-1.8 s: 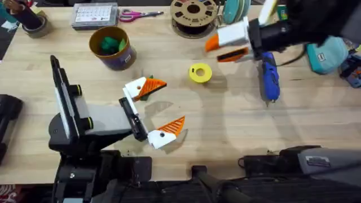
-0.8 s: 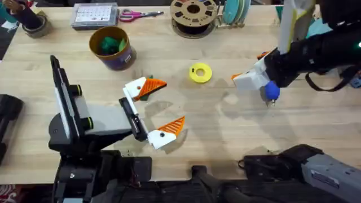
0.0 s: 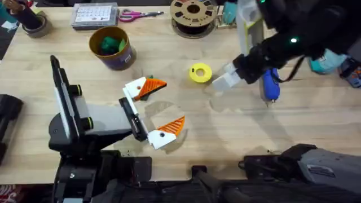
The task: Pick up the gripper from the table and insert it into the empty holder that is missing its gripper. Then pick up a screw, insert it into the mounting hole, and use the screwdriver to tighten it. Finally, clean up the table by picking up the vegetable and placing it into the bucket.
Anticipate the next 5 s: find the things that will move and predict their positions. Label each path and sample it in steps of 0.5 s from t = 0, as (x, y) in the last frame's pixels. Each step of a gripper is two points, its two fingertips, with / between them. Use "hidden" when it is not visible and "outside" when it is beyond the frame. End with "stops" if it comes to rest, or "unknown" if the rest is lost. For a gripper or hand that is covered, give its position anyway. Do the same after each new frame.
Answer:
right gripper: (215, 86)/(227, 73) (204, 78)/(214, 67) (196, 75)/(206, 65) (192, 75)/(201, 64) (190, 74)/(199, 63) (189, 75)/(198, 64) (188, 77)/(197, 67) (190, 74)/(194, 70) (191, 73)/(193, 70) (193, 71)/(195, 68) (195, 67)/(197, 65)

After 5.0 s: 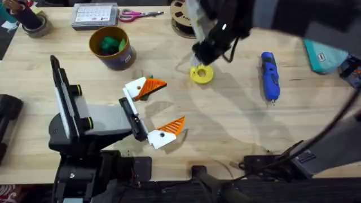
right gripper: (195, 67)/(197, 65) (205, 29)/(207, 27) (193, 36)/(194, 33) (180, 42)/(182, 39) (168, 48)/(169, 45) (157, 54)/(158, 51) (146, 60)/(147, 57) (137, 69)/(138, 66) (134, 79)/(135, 76) (134, 80)/(135, 77) (135, 84)/(136, 81)

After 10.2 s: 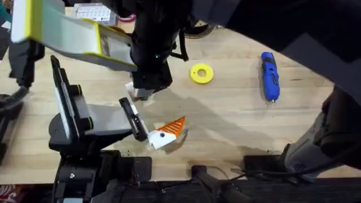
small black screw: hidden hidden hidden hidden hidden (139, 87) (139, 87) (139, 87) (139, 87) (140, 90) (145, 99)
left gripper: (167, 84)/(185, 116) (167, 84)/(185, 116) (167, 84)/(185, 116) (167, 84)/(185, 116) (167, 84)/(185, 116) (167, 84)/(185, 116) (167, 84)/(185, 116) (167, 84)/(185, 116) (167, 84)/(185, 116) (168, 87)/(184, 114) (174, 97)/(178, 103)
right gripper: (136, 90)/(137, 87) (136, 90)/(137, 87) (137, 95)/(136, 82) (139, 110)/(135, 68) (139, 110)/(135, 68) (154, 77)/(153, 38) (184, 71)/(183, 33) (204, 83)/(201, 47) (206, 106)/(203, 73) (207, 105)/(204, 73) (210, 98)/(212, 69)

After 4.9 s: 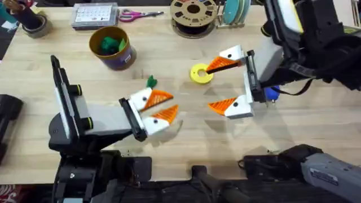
blue electric screwdriver: (270, 77) (270, 77) (270, 77) (270, 77) (270, 77) (270, 77) (270, 77) (268, 77) (266, 75) (272, 56) (285, 3)
right gripper: (208, 104)/(206, 72) (221, 73)/(237, 56) (272, 43)/(301, 47) (274, 52)/(306, 56) (262, 59)/(289, 62) (256, 65)/(283, 67) (251, 69)/(277, 72) (254, 70)/(274, 73) (256, 68)/(273, 71) (260, 60)/(275, 63) outside

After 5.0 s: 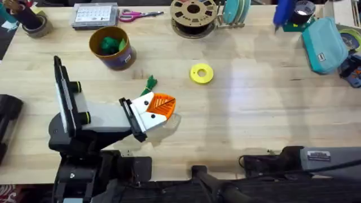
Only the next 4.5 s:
blue electric screwdriver: (285, 3) hidden hidden hidden hidden (149, 7) (137, 16) (132, 22) (130, 27) (129, 31)

